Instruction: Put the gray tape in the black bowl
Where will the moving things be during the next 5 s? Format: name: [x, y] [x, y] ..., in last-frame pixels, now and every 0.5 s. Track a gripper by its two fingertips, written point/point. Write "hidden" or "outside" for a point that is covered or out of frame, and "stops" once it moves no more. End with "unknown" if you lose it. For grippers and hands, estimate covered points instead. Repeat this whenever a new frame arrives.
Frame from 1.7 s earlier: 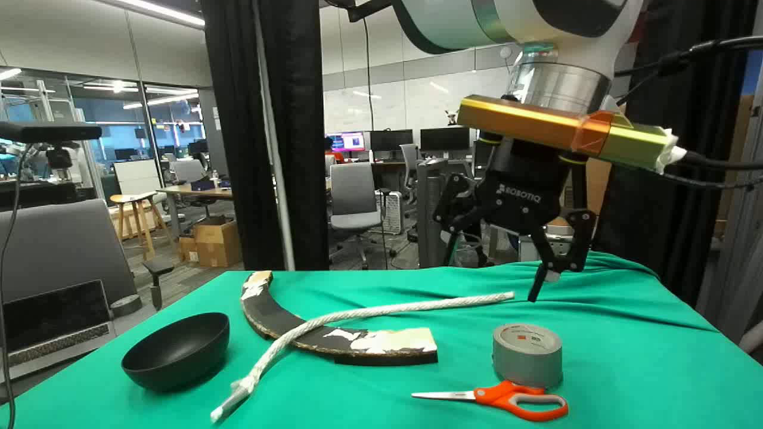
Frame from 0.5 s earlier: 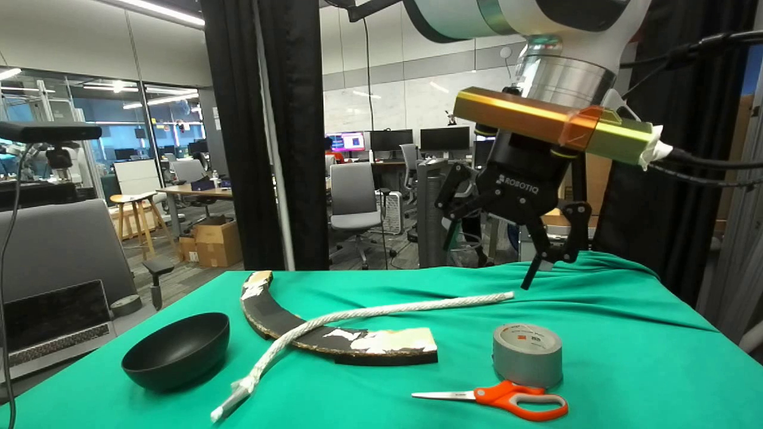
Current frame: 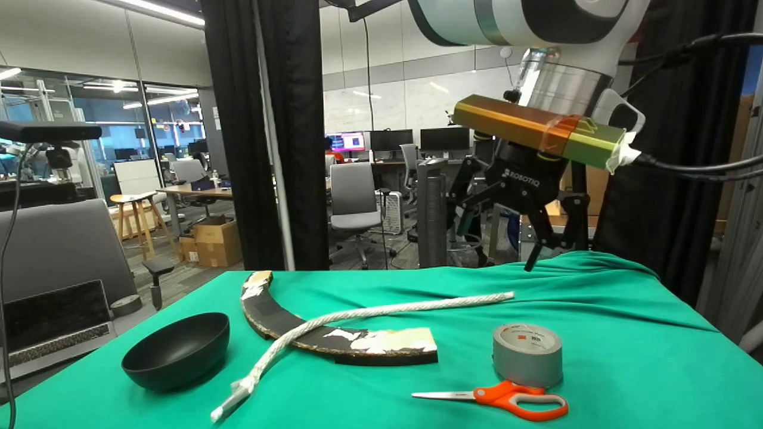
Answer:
gray tape roll: [527, 355] [527, 355] [527, 355] [527, 355] [527, 355] [527, 355] [531, 355] [538, 354] [540, 349] [499, 290] [449, 252]
gripper: [528, 270]/[465, 239] [551, 291]/[488, 261] [579, 319]/[514, 289] [577, 344]/[514, 313] [578, 356]/[516, 324] [595, 380]/[531, 345] [591, 385]/[545, 360] [572, 374]/[562, 368] [575, 367]/[565, 362] [563, 301]/[553, 297] [484, 262]/[475, 258]

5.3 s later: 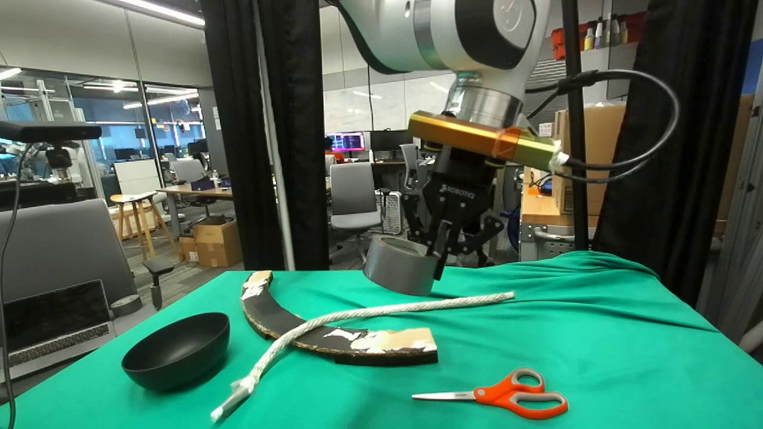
gray tape roll: [401, 266] [337, 277] [281, 283] [249, 289] [224, 293] [201, 300] [179, 303] [163, 303] [153, 303] [161, 287] [165, 310]
gripper: [438, 280]/[428, 276] [369, 288]/[362, 285] [303, 291]/[297, 289] [272, 298]/[267, 295] [246, 299]/[242, 296] [222, 307]/[217, 304] [202, 309]/[197, 307] [183, 309]/[178, 307] [177, 307]/[171, 305] [183, 290]/[179, 288] [186, 289]/[177, 285]

